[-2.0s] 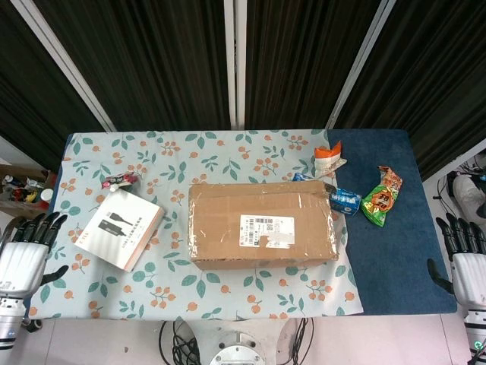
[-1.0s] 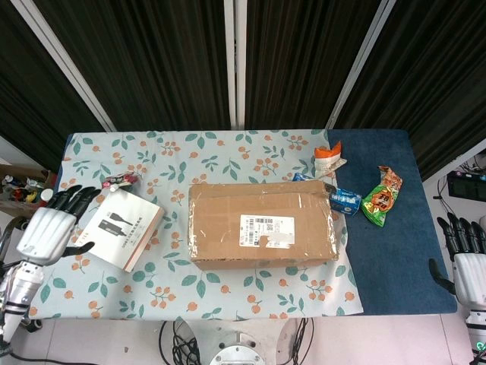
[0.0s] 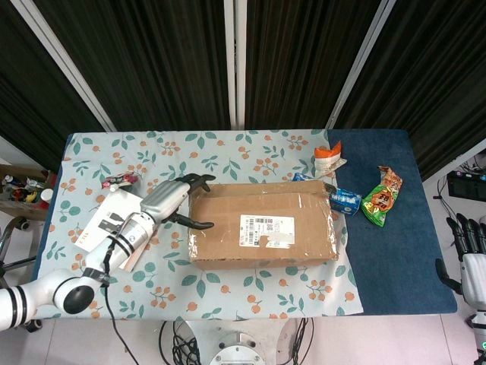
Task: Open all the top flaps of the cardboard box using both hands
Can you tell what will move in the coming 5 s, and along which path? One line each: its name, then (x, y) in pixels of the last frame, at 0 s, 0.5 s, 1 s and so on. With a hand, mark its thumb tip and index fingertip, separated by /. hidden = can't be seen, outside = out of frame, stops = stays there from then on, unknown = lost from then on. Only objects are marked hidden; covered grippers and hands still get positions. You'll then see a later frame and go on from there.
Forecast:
brown cardboard box: (262, 225) (262, 225) (263, 229) (262, 238) (262, 236) (261, 232) stops
left hand: (213, 224)/(215, 178) (219, 227)/(222, 180) (216, 240)/(222, 189) (204, 267)/(216, 214) (161, 258)/(170, 202) (75, 239)/(70, 181) (41, 284)/(27, 232) (44, 287)/(30, 234) stops
right hand: (438, 259)/(447, 218) (443, 259)/(453, 217) (441, 260)/(452, 218) (436, 262)/(445, 221) (412, 256)/(414, 213) (357, 253)/(343, 205) (320, 244)/(296, 197) (299, 243)/(274, 204) (299, 250)/(272, 207) (299, 239)/(273, 196) (300, 197)/(279, 163)

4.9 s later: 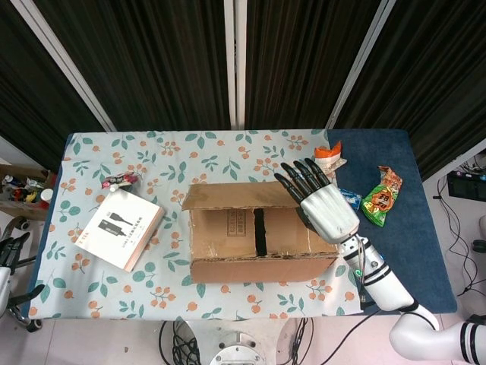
brown cardboard box: (261, 231) (260, 217) (261, 225) (261, 226) (261, 226) (261, 226) (257, 224) (248, 224) stops
left hand: (43, 285)/(30, 233) (48, 285)/(35, 232) (46, 285)/(33, 233) (51, 284)/(38, 232) (45, 287)/(31, 233) (40, 287)/(24, 233) (43, 284)/(27, 231) (39, 284)/(22, 231) (40, 277)/(23, 224) (82, 245)/(79, 191) (156, 222)/(169, 169)
right hand: (297, 208)/(275, 175) (311, 150)/(298, 115) (301, 143)/(291, 107) (297, 191)/(275, 157) (273, 226)/(242, 191) (252, 224)/(220, 186) (222, 202)/(191, 163) (191, 206)/(160, 168) (191, 199)/(163, 159) (302, 181)/(297, 134) (408, 204)/(423, 155)

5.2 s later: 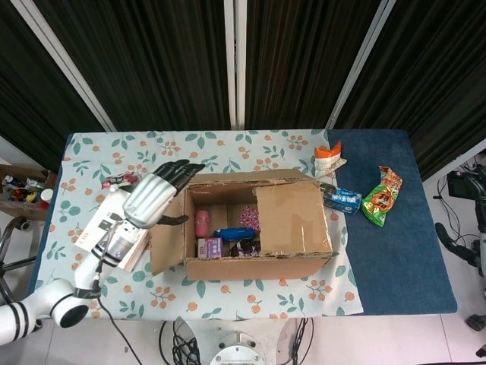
brown cardboard box: (248, 226) (248, 226) (248, 226) (248, 226) (250, 225) (251, 224) (253, 223) (262, 222) (267, 222) (260, 223) (260, 223)
left hand: (188, 217)/(205, 166) (228, 227)/(254, 185) (255, 232)/(282, 194) (263, 233)/(293, 194) (273, 221)/(304, 179) (293, 203)/(321, 155) (319, 202)/(352, 144) (347, 206)/(382, 149) (360, 212)/(399, 157) (356, 208)/(396, 155) (296, 184)/(329, 129)
right hand: (437, 224)/(458, 175) (452, 223)/(479, 179) (456, 222)/(482, 181) (462, 221)/(484, 181) (465, 222)/(484, 183) (471, 222)/(484, 188) (480, 224)/(484, 194) outside outside outside (472, 228)/(484, 198)

